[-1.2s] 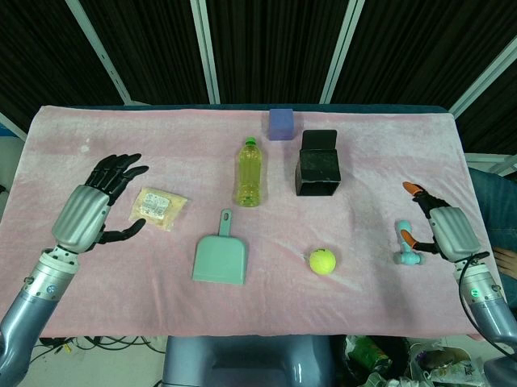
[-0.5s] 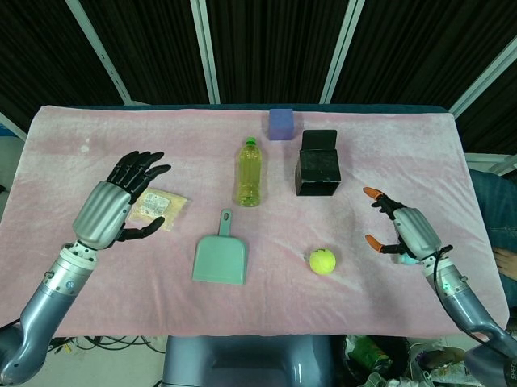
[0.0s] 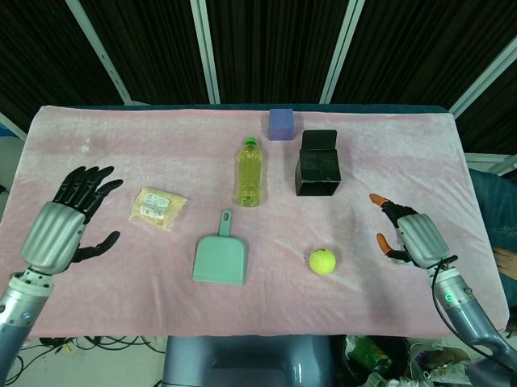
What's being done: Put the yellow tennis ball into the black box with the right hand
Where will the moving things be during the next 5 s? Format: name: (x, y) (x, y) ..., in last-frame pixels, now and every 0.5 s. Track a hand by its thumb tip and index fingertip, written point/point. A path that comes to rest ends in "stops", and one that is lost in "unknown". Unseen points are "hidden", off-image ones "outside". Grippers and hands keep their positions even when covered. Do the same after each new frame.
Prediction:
yellow tennis ball: (322, 261) (322, 261) (322, 261) (322, 261) (323, 250) (326, 233) (327, 214) (322, 199) (318, 188) (317, 179) (318, 176)
left robot hand: (118, 233)/(122, 181) (69, 276)/(68, 227) (64, 287)/(63, 242) (62, 286)/(61, 241) stops
right robot hand: (379, 235)/(371, 195) (388, 268)/(372, 261) (359, 294)/(354, 304) (331, 285)/(326, 296) (323, 272)/(318, 283) (319, 254)/(314, 265) (320, 234)/(316, 245) (315, 219)/(312, 230) (307, 208)/(305, 218) (308, 200)/(305, 210) (308, 199)/(305, 209)

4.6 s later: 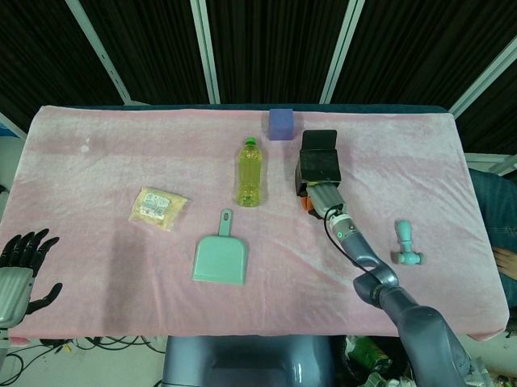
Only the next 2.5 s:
right robot hand: (309, 198)/(305, 209) (307, 199)/(305, 209) (309, 201)/(306, 211) (312, 209)/(309, 219) (331, 226)/(324, 220) (350, 239)/(337, 217)

